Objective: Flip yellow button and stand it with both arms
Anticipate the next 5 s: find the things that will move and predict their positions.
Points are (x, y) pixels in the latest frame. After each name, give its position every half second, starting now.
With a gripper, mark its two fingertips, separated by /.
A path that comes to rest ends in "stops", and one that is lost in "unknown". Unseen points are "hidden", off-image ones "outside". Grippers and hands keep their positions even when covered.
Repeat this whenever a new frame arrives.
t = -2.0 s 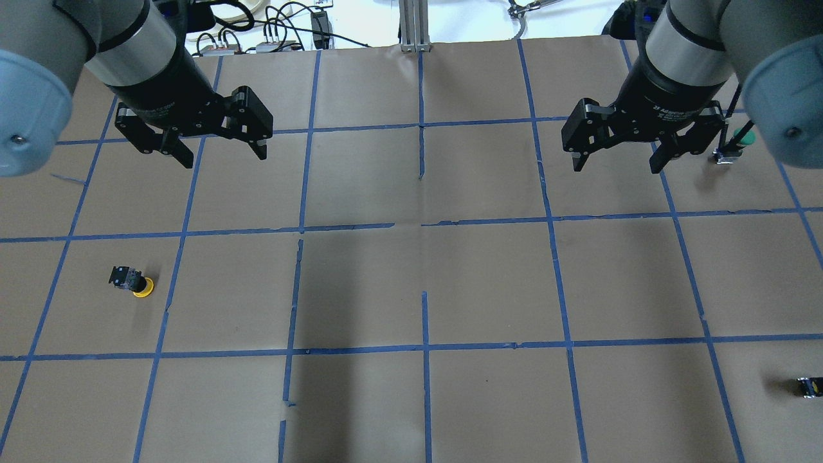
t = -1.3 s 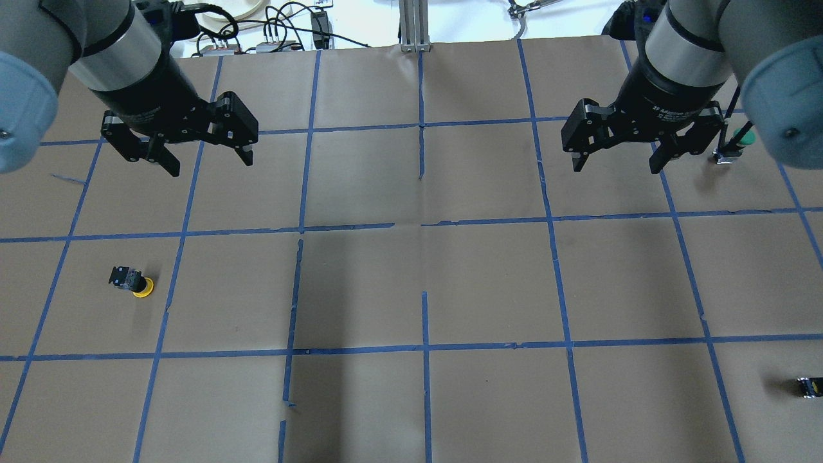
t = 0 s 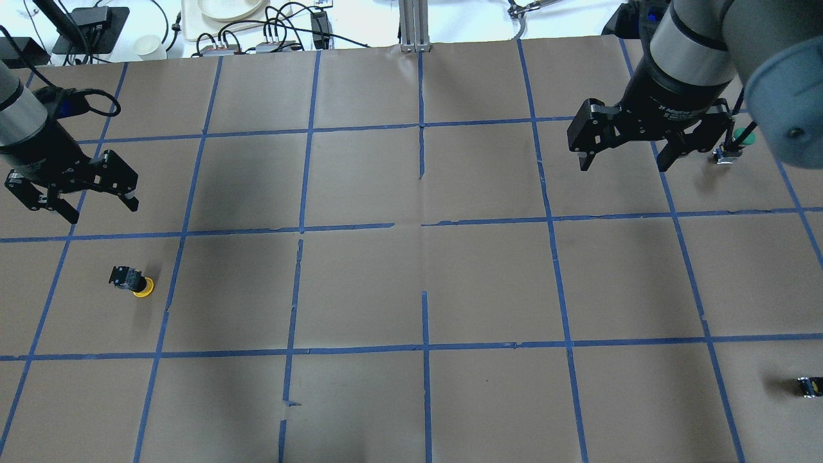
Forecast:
yellow push button: (132, 282) (132, 282) (132, 282) (131, 280) (128, 276) (191, 248) (273, 213) (362, 165) (428, 141) (452, 132) (468, 125)
robot's left gripper: (68, 233)/(121, 223) (87, 266)/(135, 262) (105, 272)/(148, 276) (108, 273)/(147, 276) (116, 271)/(132, 272) (138, 248)/(153, 250) (247, 211)/(260, 208) (345, 166)/(355, 156) (413, 144)/(421, 128) (445, 133)/(450, 114) (455, 126)/(460, 106)
robot's right gripper: (589, 167)/(661, 167) (592, 170)/(664, 170) (594, 175)/(667, 176) (594, 164)/(669, 175) (582, 160)/(651, 187) (554, 152)/(607, 201) (531, 151)/(571, 212) (510, 124)/(541, 191) (519, 90)/(537, 158) (511, 91)/(523, 159) (509, 94)/(521, 167)

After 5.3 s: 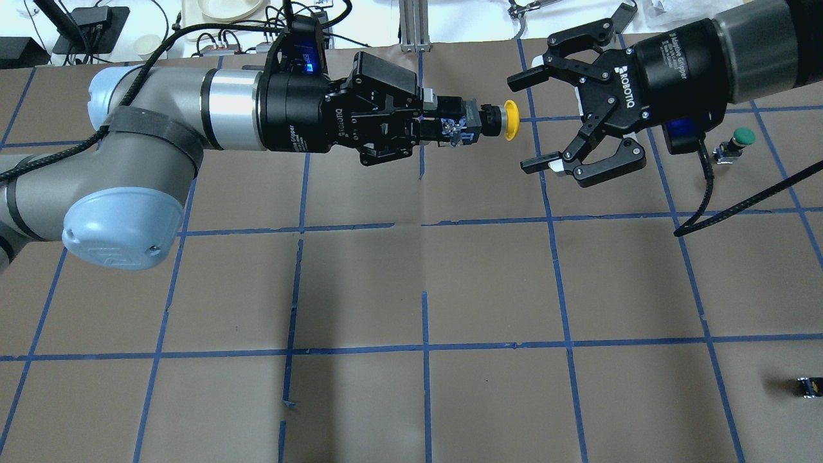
yellow push button: (478, 121) (479, 120) (480, 119) (481, 116) (482, 112) (483, 108) (485, 107) (486, 107) (506, 116) (526, 125) (651, 171)
robot's left gripper: (460, 130)/(464, 110) (461, 131)/(466, 111) (461, 130)/(466, 110) (461, 129)/(466, 108) (461, 121)/(466, 99) (461, 119)/(466, 97) (461, 121)/(466, 99) (455, 132)/(464, 89) (430, 145)/(452, 82) (356, 146)/(403, 104) (254, 162)/(319, 141)
robot's right gripper: (508, 91)/(520, 166) (503, 69)/(512, 144) (499, 71)/(507, 141) (492, 77)/(502, 152) (489, 85)/(497, 150) (483, 103)/(487, 134) (483, 101)/(487, 132) (485, 101)/(488, 131) (502, 107)/(507, 137) (563, 131)/(573, 157) (646, 159)/(668, 173)

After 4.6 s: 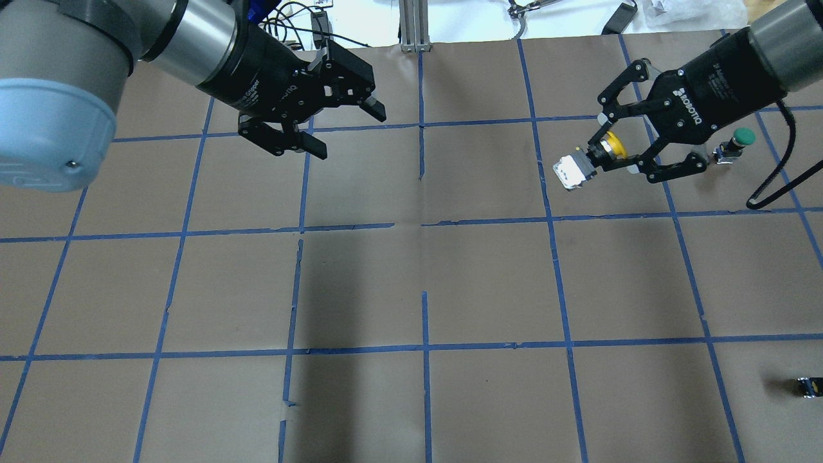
yellow push button: (589, 161) (669, 164) (721, 154) (741, 178) (762, 203) (769, 217) (769, 224) (777, 236) (768, 246) stops
robot's left gripper: (330, 151)/(382, 116) (233, 166)/(300, 149) (205, 159)/(273, 153) (185, 148)/(254, 140) (174, 146)/(242, 136) stops
robot's right gripper: (586, 145)/(601, 169) (665, 154)/(689, 165) (723, 135)/(748, 137) (767, 166)/(790, 165) (767, 195)/(788, 193) (766, 206)/(785, 204) (764, 213)/(784, 211) (775, 228)/(794, 227) (765, 236)/(784, 235) (763, 236)/(787, 235) (763, 235)/(805, 234)

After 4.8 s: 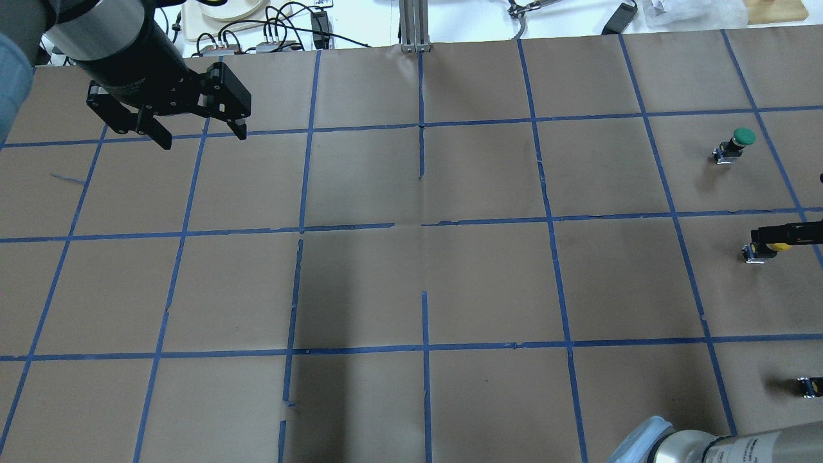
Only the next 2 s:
robot's right gripper: (761, 235)/(794, 235) (777, 229)/outside (794, 168)/outside (697, 136)/(767, 143) (602, 155)/(678, 158)

